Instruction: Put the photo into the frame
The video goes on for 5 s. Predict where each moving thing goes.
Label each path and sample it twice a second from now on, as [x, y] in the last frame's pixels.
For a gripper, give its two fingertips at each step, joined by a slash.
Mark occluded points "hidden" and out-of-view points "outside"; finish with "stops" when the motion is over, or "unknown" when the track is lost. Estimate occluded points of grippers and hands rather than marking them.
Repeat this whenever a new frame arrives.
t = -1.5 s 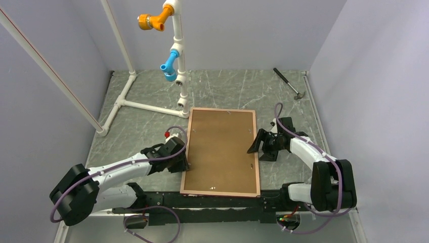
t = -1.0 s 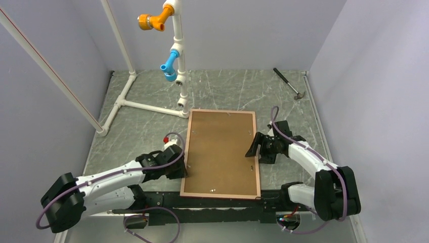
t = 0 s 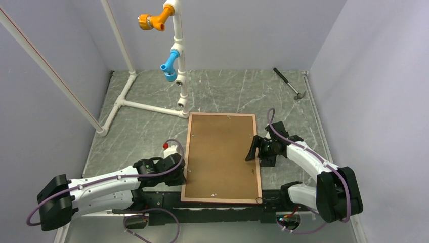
robot's left gripper: [184, 182]/[186, 181] [179, 180]/[196, 177] [184, 169]/[194, 166] [184, 167]/[196, 165] [177, 167]/[189, 164] [182, 167]/[189, 166] [185, 167]/[187, 167] [185, 167]/[187, 167] [183, 168]/[188, 168] [180, 166]/[196, 165] [186, 144]/[197, 142]

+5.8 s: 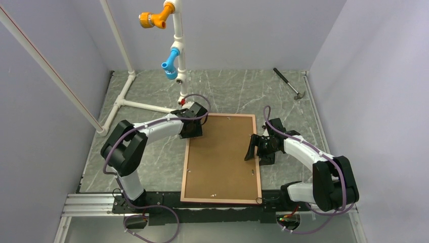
robot's left gripper: [186, 136]/[197, 135] [187, 136]/[192, 136] [188, 136]/[189, 136] [180, 146]/[194, 144] [178, 155]/[193, 153] [180, 158]/[194, 156] [184, 163]/[198, 162] stops
robot's right gripper: [245, 159]/[258, 164] [245, 159]/[258, 164] [244, 159]/[257, 163] [244, 159]/[257, 163] [246, 162]/[260, 165] [244, 145]/[260, 148] [248, 136]/[261, 138] [251, 135]/[256, 135] [252, 135]/[255, 135] [246, 132]/[261, 135] [246, 151]/[264, 154]

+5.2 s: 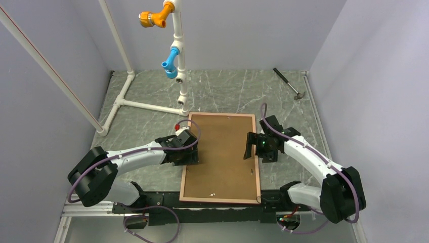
wooden picture frame: [221, 157] [221, 157] [220, 157] [220, 157] [220, 157] [222, 157] [232, 151] [242, 147] [238, 141] stops
robot's left gripper: [184, 163]/[197, 162] [184, 163]/[197, 162] [184, 163]/[197, 162] [183, 163]/[197, 161] [183, 163]/[196, 162] [185, 164]/[195, 163] [196, 151]/[206, 152] [212, 130]/[223, 133] [222, 128]/[240, 134] [190, 152]/[209, 151] [193, 165]/[206, 162]
robot's right gripper: [245, 158]/[262, 161] [248, 174]/[261, 176] [248, 170]/[260, 172] [256, 171]/[257, 171] [253, 170]/[259, 171] [244, 165]/[259, 168] [251, 164]/[265, 170] [249, 173]/[262, 180] [230, 166]/[241, 172] [228, 161]/[239, 167] [227, 156]/[239, 162]

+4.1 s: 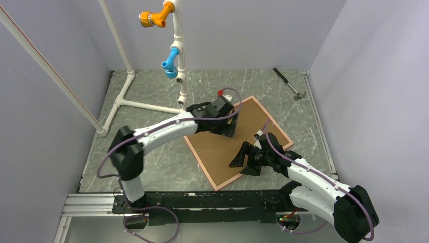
wooden picture frame: [237, 140] [237, 140] [237, 140] [237, 139] [226, 146] [219, 150] [220, 148] [221, 146] [221, 146] [217, 146] [215, 146]
robot's left gripper: [214, 130]/[232, 134] [187, 160]/[204, 158] [196, 164]/[205, 162] [199, 160]/[203, 159] [182, 157]/[185, 157] [168, 161]/[180, 161] [173, 159]/[185, 156] [171, 145]/[185, 142] [169, 146]/[183, 142] [169, 147]/[182, 143] [163, 145]/[177, 143]
robot's right gripper: [230, 165]/[240, 171] [227, 160]/[238, 166] [228, 157]/[239, 162] [232, 152]/[244, 157] [244, 146]/[257, 152] [256, 137]/[269, 144] [252, 139]/[264, 145] [249, 152]/[261, 158] [260, 137]/[274, 144] [254, 147]/[268, 153] [250, 146]/[264, 150]

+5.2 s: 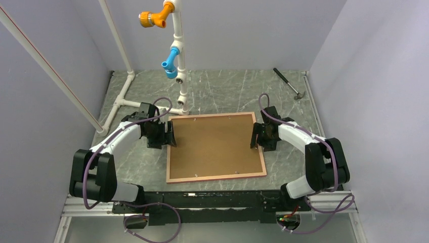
wooden picture frame: [214, 146] [214, 146] [214, 146] [214, 146] [217, 149] [218, 155] [216, 158] stops
robot's left gripper: [162, 148]/[176, 146] [162, 148]/[176, 146] [161, 148]/[175, 146] [161, 147]/[175, 144] [170, 157]/[183, 153] [172, 171]/[187, 167] [166, 159]/[183, 153] [165, 156]/[179, 152] [169, 156]/[174, 154] [170, 155]/[171, 155] [165, 157]/[177, 154]
robot's right gripper: [252, 146]/[264, 150] [257, 146]/[260, 147] [257, 146]/[260, 147] [246, 140]/[262, 146] [246, 145]/[262, 151] [251, 152]/[268, 158] [249, 152]/[265, 158] stops

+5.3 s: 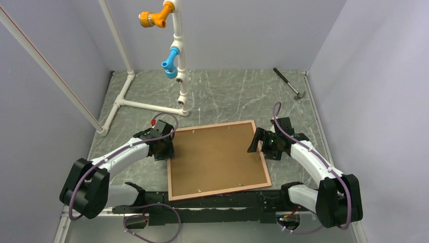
robot's left gripper: [165, 158]/[173, 157] [169, 157]/[170, 157] [162, 154]/[174, 150] [158, 156]/[169, 151] [161, 158]/[172, 154] [165, 157]/[172, 155] [169, 155]/[172, 154] [161, 154]/[175, 150] [165, 168]/[177, 165] [171, 164]/[181, 161] [165, 155]/[176, 150]
robot's right gripper: [248, 150]/[264, 157] [242, 144]/[259, 147] [209, 151]/[224, 148] [181, 157]/[189, 154] [179, 157]/[179, 157] [179, 157]/[179, 157] [179, 157]/[179, 157] [182, 157]/[189, 155] [238, 137]/[254, 140] [253, 147]/[269, 154] [241, 145]/[257, 150]

